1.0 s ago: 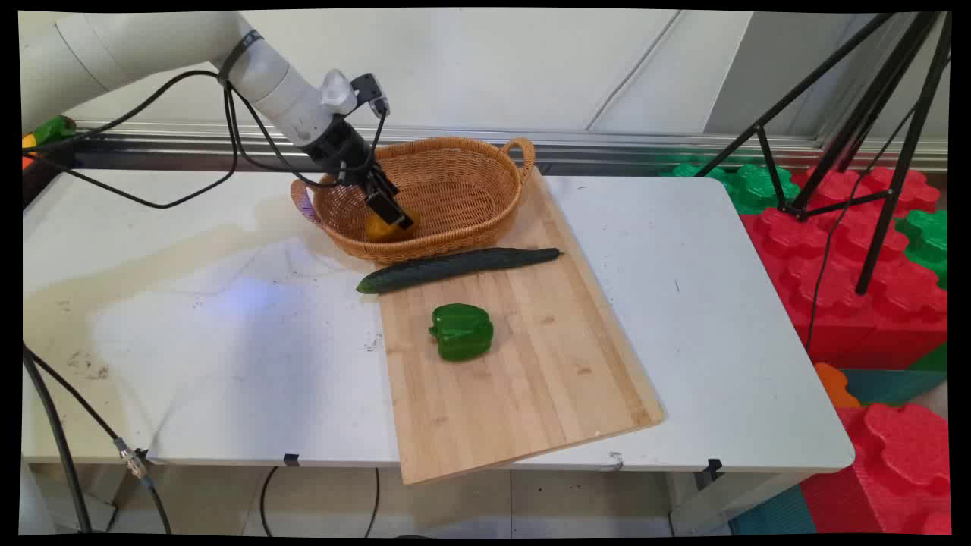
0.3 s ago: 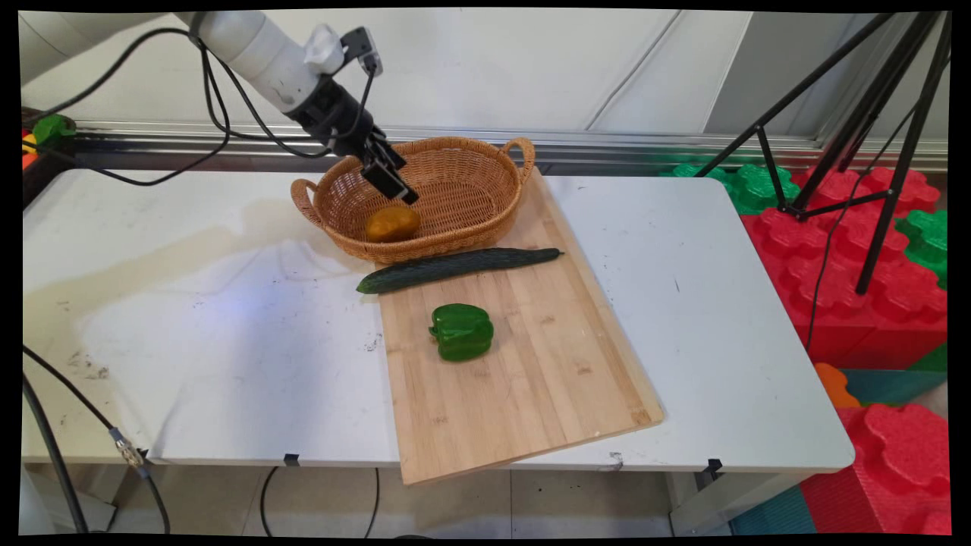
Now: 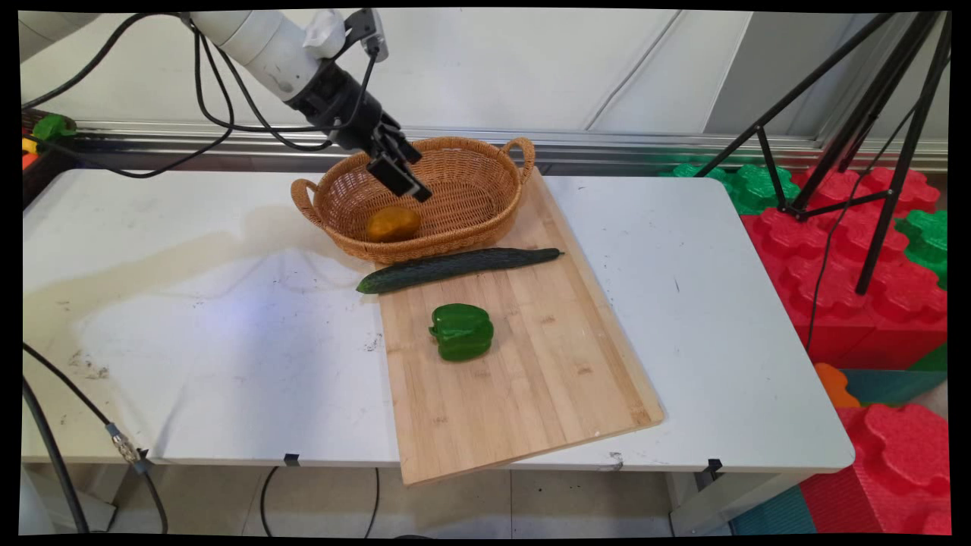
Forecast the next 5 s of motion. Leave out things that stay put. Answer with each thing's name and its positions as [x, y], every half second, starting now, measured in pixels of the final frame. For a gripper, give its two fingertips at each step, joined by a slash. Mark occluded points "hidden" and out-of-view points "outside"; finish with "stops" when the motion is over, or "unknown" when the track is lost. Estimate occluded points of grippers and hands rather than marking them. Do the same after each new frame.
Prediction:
dark green cucumber: [454, 265] [454, 265] [454, 265] [454, 265] [454, 265] [454, 265] [455, 265] [461, 262] [471, 255] [473, 244] [457, 224]
robot gripper: [426, 197]/[419, 158] [461, 213]/[455, 170] [496, 238]/[493, 194] [513, 255]/[513, 211] [528, 271]/[532, 227] [531, 275]/[536, 238] [536, 271]/[540, 250] [544, 262]/[546, 251] [553, 246]/[554, 235] [554, 221]/[554, 210] [538, 191]/[538, 179]

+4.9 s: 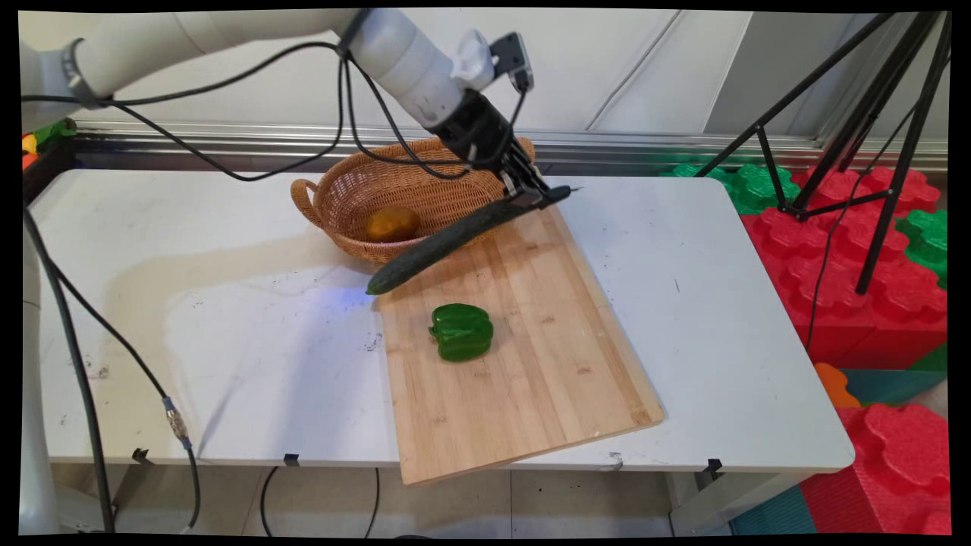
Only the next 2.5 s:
dark green cucumber: [463, 232] [440, 202] [415, 169] [392, 140] [400, 140] [408, 141]
robot gripper: [543, 202]/[543, 190] [523, 162]/[525, 151] [498, 126]/[501, 115] [469, 97]/[472, 85] stops

